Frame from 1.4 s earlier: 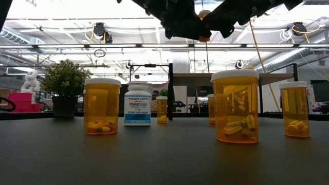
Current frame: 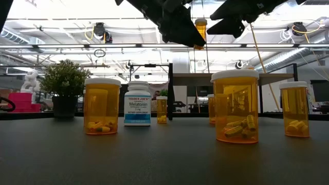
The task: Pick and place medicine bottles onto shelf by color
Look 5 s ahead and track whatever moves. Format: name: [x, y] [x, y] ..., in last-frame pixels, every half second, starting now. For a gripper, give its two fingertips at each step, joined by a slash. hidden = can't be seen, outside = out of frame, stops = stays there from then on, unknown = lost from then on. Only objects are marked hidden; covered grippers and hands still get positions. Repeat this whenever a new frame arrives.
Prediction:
slim amber pill bottle: [200, 34] [199, 35] [198, 36] [197, 37] [197, 38] [197, 38] [198, 36] [207, 34] [222, 32] [238, 34] [249, 49]
left gripper: [205, 44]/[200, 45] [204, 45]/[198, 47] [203, 47]/[197, 48] [202, 48]/[196, 49] [202, 48]/[196, 49] [202, 48]/[196, 49] [195, 40]/[189, 46] [176, 19]/[171, 28] [167, 11]/[163, 20] stops
right gripper: [210, 17]/[207, 32] [205, 19]/[203, 31] [200, 21]/[199, 30] [197, 24]/[196, 30] [196, 25]/[195, 30] [196, 25]/[195, 30] [196, 23]/[196, 28] [205, 22]/[204, 27] [219, 23]/[220, 26] [234, 26]/[237, 28] [244, 43]/[249, 44]

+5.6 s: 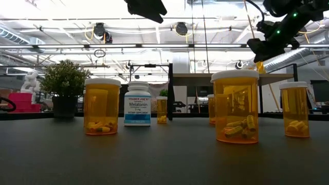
left gripper: [167, 13]/[163, 22] [167, 13]/[163, 22] [167, 13]/[163, 22] [167, 13]/[163, 22] [167, 13]/[163, 22] [166, 16]/[162, 24] [165, 18]/[160, 27] [165, 18]/[161, 27] [176, 19]/[173, 28] [161, 20]/[161, 28] [157, 26]/[157, 32]
right gripper: [254, 62]/[260, 61] [254, 63]/[260, 62] [254, 63]/[261, 63] [255, 64]/[261, 64] [255, 63]/[263, 63] [251, 51]/[259, 53] [247, 39]/[252, 43] [243, 35]/[244, 42] [236, 41]/[234, 48] [224, 69]/[224, 75] [219, 84]/[219, 88]

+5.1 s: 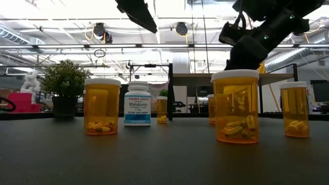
wide amber pill bottle: [216, 109] [216, 109] [216, 109] [217, 109] [216, 98] [215, 72] [213, 45] [217, 30] [227, 39] [232, 52] [232, 58]
left gripper: [156, 27]/[156, 33] [159, 24]/[159, 30] [160, 23]/[160, 29] [162, 21]/[161, 29] [162, 21]/[161, 28] [162, 21]/[161, 28] [162, 21]/[161, 28] [162, 20]/[161, 28] [163, 19]/[162, 27] stops
right gripper: [218, 86]/[218, 90] [219, 94]/[220, 98] [218, 96]/[219, 99] [215, 98]/[218, 101] [211, 90]/[216, 92] [209, 63]/[214, 66] [208, 36]/[213, 40] [211, 23]/[216, 27] [220, 34]/[227, 36] [225, 49]/[233, 49] [226, 56]/[235, 55]

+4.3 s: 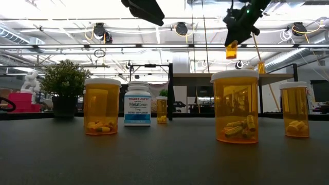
wide amber pill bottle: [232, 49] [232, 56] [233, 62] [233, 68] [233, 69] stops
left gripper: [164, 17]/[163, 26] [164, 17]/[163, 26] [164, 17]/[163, 26] [164, 17]/[163, 26] [164, 17]/[163, 25] [164, 17]/[163, 25] [163, 12]/[163, 20] [162, 3]/[163, 11] [198, 12]/[195, 32] [229, 47]/[219, 66] [241, 103]/[223, 105]
right gripper: [225, 46]/[232, 46] [226, 53]/[235, 53] [226, 60]/[237, 59] [226, 66]/[239, 64] [226, 67]/[239, 65] [226, 68]/[239, 66] [226, 54]/[237, 54] [227, 29]/[234, 33] [225, 22]/[230, 30] [224, 16]/[226, 26] [225, 7]/[226, 20]

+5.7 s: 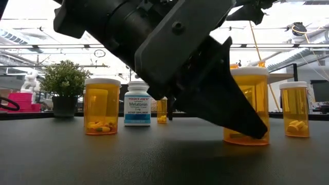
wide amber pill bottle: [245, 106] [244, 106] [209, 51] [182, 13] [173, 16] [172, 19] [173, 18] [173, 17] [173, 17] [188, 18] [206, 13]
left gripper: [266, 134]/[248, 128] [258, 128]/[243, 125] [216, 64]/[206, 67] [185, 18]/[179, 24] [175, 23]/[169, 28] [175, 26]/[169, 30] [176, 24]/[169, 30] [177, 22]/[169, 29] [178, 20]/[169, 28] [173, 22]/[167, 31] [166, 27]/[161, 34]
right gripper: [225, 7]/[226, 20] [225, 7]/[225, 20] [221, 12]/[221, 22] [203, 6]/[202, 14] [182, 0]/[182, 4] [172, 0]/[173, 7] [169, 0]/[170, 10] [168, 1]/[169, 10] [168, 2]/[168, 10] [184, 2]/[183, 11] [202, 0]/[201, 8]

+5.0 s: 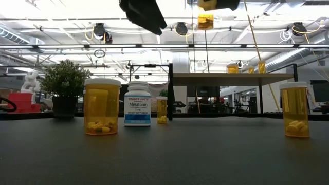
wide amber pill bottle: [206, 13] [226, 29] [237, 43] [239, 59] [240, 64] [241, 66] stops
left gripper: [166, 27]/[161, 34] [174, 10]/[168, 24] [176, 9]/[170, 23] [175, 8]/[170, 22] [175, 9]/[170, 22] [176, 7]/[170, 21] [176, 6]/[170, 21] [176, 6]/[170, 21] [168, 18]/[163, 30] [155, 39]/[150, 46] [141, 60]/[138, 62]
right gripper: [202, 0]/[201, 8] [221, 20]/[227, 23] [230, 36]/[238, 38] [232, 54]/[241, 53] [233, 59]/[243, 59] [234, 61]/[244, 61] [235, 63]/[247, 63] [236, 54]/[247, 55] [233, 38]/[240, 43] [227, 22]/[232, 30] [221, 6]/[223, 17]

